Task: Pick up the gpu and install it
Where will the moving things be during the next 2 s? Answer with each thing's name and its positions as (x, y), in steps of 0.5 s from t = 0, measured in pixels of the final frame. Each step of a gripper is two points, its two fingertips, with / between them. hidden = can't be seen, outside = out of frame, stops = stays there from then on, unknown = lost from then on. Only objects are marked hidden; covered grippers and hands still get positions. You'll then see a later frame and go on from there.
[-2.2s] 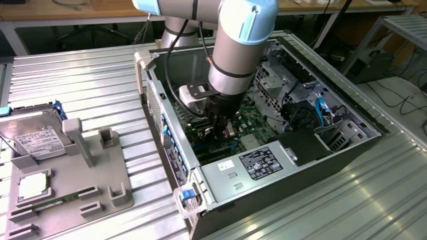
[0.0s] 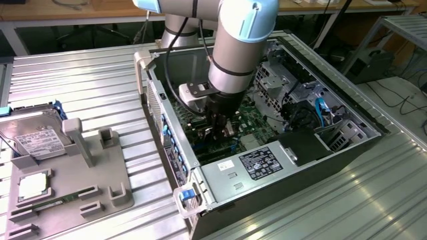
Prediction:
gripper: (210, 132)/(214, 141) (211, 126)/(216, 135) (213, 120)/(217, 129) (213, 119)/(218, 128) (215, 123)/(216, 124)

